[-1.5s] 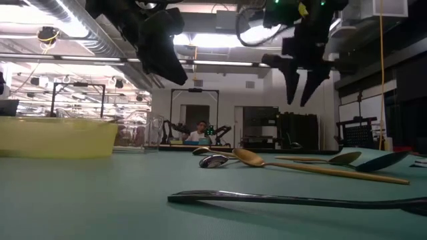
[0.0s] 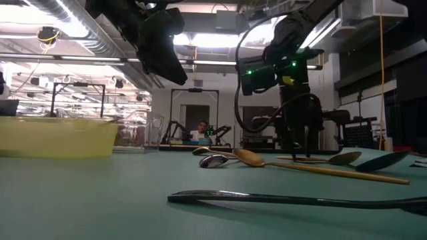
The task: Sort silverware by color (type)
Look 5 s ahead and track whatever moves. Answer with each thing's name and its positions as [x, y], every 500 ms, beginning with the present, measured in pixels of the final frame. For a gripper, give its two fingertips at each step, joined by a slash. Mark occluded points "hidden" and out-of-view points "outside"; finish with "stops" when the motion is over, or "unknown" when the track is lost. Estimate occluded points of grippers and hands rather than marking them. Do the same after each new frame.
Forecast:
gold spoon: [325, 159] [319, 158] [312, 157] [309, 157] [309, 157] [309, 157] [307, 157] [300, 156] [298, 156] [288, 157] [276, 154]
robot's right gripper: [307, 159]/[295, 159] [305, 158]/[301, 158] [306, 158]/[305, 158] [307, 159]/[306, 159] [308, 160]/[302, 160] [309, 161]/[300, 161] [312, 160]/[305, 161] [303, 161]/[296, 160] [303, 160]/[299, 160] stops

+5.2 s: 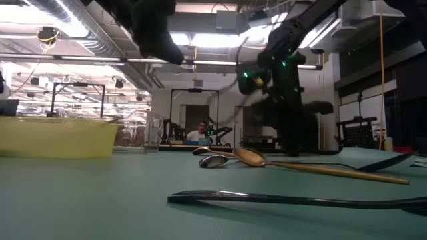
gold spoon: [271, 153] [240, 129] [234, 143] [235, 154] [235, 155] [235, 155] [235, 155] [235, 155] [236, 155] [235, 151] [224, 127]
robot's left gripper: [181, 63]/[183, 59] [161, 51]/[162, 46] [160, 54]/[160, 48] [193, 60]/[194, 54] [230, 80]/[234, 75] [245, 116]/[250, 113] [228, 150]/[233, 149] [226, 159]/[231, 158] [225, 163]/[228, 163] [225, 163]/[225, 163] [221, 147]/[221, 147]
robot's right gripper: [293, 155]/[293, 155] [260, 129]/[260, 129] [250, 124]/[250, 124] [256, 121]/[256, 121] [265, 74]/[265, 74] [270, 54]/[270, 54] [268, 53]/[268, 53] [268, 53]/[268, 53] [268, 53]/[268, 53] [272, 55]/[272, 55] [289, 61]/[289, 61]

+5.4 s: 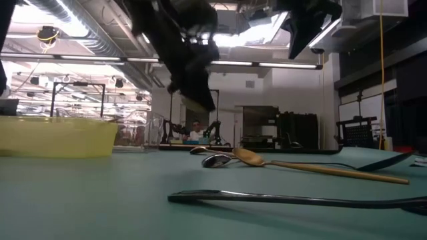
gold spoon: [216, 109] [152, 81] [89, 53] [65, 80] [50, 111] [35, 124] [32, 136] [32, 142] stops
robot's left gripper: [212, 109]/[212, 109] [149, 67]/[149, 67] [95, 56]/[95, 56] [65, 88]/[65, 88] [47, 111]/[47, 111] [44, 127]/[44, 127] [39, 134]/[39, 135] [42, 134]/[41, 136] [45, 132]/[44, 134] [62, 116]/[62, 117] [87, 108]/[87, 108]

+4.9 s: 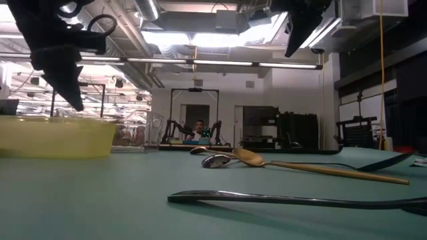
dark metal spoon: [354, 163] [354, 163] [354, 163] [354, 163] [354, 163] [354, 163] [355, 163] [343, 162] [330, 160] [312, 154] [268, 130]
robot's left gripper: [81, 109]/[81, 110] [108, 99]/[108, 98] [109, 98]/[110, 97] [109, 98]/[110, 97] [110, 98]/[110, 97] [111, 97]/[112, 96] [112, 97]/[112, 96] [113, 96]/[114, 95] [116, 94]/[116, 93] [117, 94]/[117, 93] [135, 79]/[136, 77]
robot's right gripper: [288, 55]/[287, 56] [286, 59]/[286, 64] [317, 95]/[317, 98] [322, 139]/[322, 141] [316, 151]/[318, 151] [323, 169]/[324, 169] [324, 170]/[325, 169] [321, 169]/[322, 169] [319, 169]/[319, 169] [281, 153]/[281, 153] [239, 123]/[239, 123]

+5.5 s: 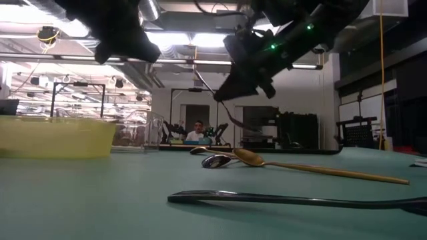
dark metal spoon: [225, 106] [217, 93] [210, 80] [208, 77] [210, 79] stops
robot's left gripper: [157, 60]/[160, 56] [177, 41]/[180, 36] [181, 36]/[184, 30] [197, 52]/[200, 47] [198, 58]/[201, 53] [199, 56]/[202, 51] [197, 57]/[200, 53] [193, 68]/[197, 63] [195, 64]/[199, 60] [195, 63]/[198, 59] [194, 61]/[197, 57]
robot's right gripper: [216, 98]/[216, 98] [203, 73]/[203, 73] [202, 67]/[202, 67] [202, 68]/[202, 68] [202, 68]/[202, 68] [204, 71]/[204, 71] stops

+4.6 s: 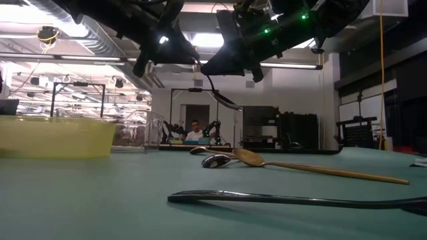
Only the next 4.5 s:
dark metal spoon: [211, 81] [211, 81] [212, 81] [212, 84] [207, 92] hidden hidden hidden hidden hidden
robot's left gripper: [196, 62]/[199, 58] [194, 59]/[198, 55] [194, 61]/[198, 57] [197, 58]/[197, 58] [196, 61]/[196, 61] [185, 45]/[185, 45] [105, 14]/[105, 13] [8, 11]/[8, 11] outside outside

